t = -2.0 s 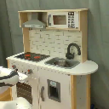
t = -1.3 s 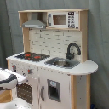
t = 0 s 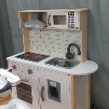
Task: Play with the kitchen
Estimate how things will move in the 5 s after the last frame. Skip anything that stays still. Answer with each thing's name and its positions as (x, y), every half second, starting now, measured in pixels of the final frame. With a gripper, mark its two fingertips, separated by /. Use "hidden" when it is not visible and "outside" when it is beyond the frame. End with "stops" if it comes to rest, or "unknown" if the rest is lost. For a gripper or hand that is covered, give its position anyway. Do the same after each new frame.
white robot gripper: (11, 70)/(20, 74) (9, 69)/(18, 74) (7, 67)/(16, 74) (7, 66)/(14, 74) (7, 65)/(14, 73) (10, 66)/(16, 76) (13, 68)/(19, 79) (15, 69)/(20, 81) (14, 70)/(19, 82) (13, 71)/(17, 82) (13, 73)/(17, 85)

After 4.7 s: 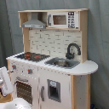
white robot gripper: (13, 72)/(17, 83) (13, 74)/(17, 85) (14, 77)/(18, 88) (15, 79)/(18, 90) (16, 80)/(19, 90) (18, 80)/(22, 91) (21, 80)/(24, 91) (23, 80)/(26, 90) (25, 79)/(27, 89) (26, 79)/(28, 88) (26, 78)/(28, 87)

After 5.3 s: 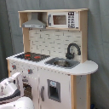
white toy oven door with window: (24, 93) (24, 93) (23, 94) (21, 95) (19, 96) (18, 96) (16, 97) (15, 97) stops
white robot gripper: (25, 77)/(27, 86) (26, 79)/(27, 82) (24, 81)/(25, 82) (21, 82)/(22, 84) (19, 83)/(19, 85) (17, 83)/(17, 85) (15, 84)/(15, 86) (13, 84)/(14, 87) (11, 84)/(12, 89) (9, 84)/(10, 87) (5, 81)/(6, 84)

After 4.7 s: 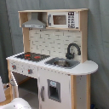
white robot gripper: (7, 84)/(8, 86) (4, 80)/(6, 84) (3, 77)/(5, 83) (3, 75)/(5, 82) (1, 71)/(5, 81) (0, 66)/(4, 79) (0, 63)/(4, 76) (1, 61)/(5, 75) (4, 61)/(7, 75) (7, 61)/(9, 75) (9, 63)/(10, 76)

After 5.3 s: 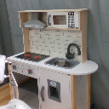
white robot gripper: (11, 63)/(11, 76) (12, 66)/(11, 77) (14, 68)/(12, 79) (15, 70)/(13, 80) (17, 72)/(14, 80) (20, 73)/(18, 81) (23, 74)/(21, 82) (24, 75)/(23, 82) (25, 76)/(24, 84) (26, 77)/(26, 85) (26, 78)/(27, 86)

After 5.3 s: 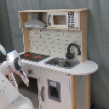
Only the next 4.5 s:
white toy oven door with window: (15, 97) (15, 97) (15, 97) (15, 97) hidden hidden (9, 97) (6, 96) (5, 95) hidden
white robot gripper: (27, 79)/(28, 86) (26, 80)/(28, 87) (25, 81)/(28, 87) (24, 81)/(26, 87) (20, 82)/(23, 89) (17, 83)/(20, 91) (12, 84)/(15, 92) (8, 84)/(11, 91) (6, 83)/(9, 90) (4, 82)/(7, 90)

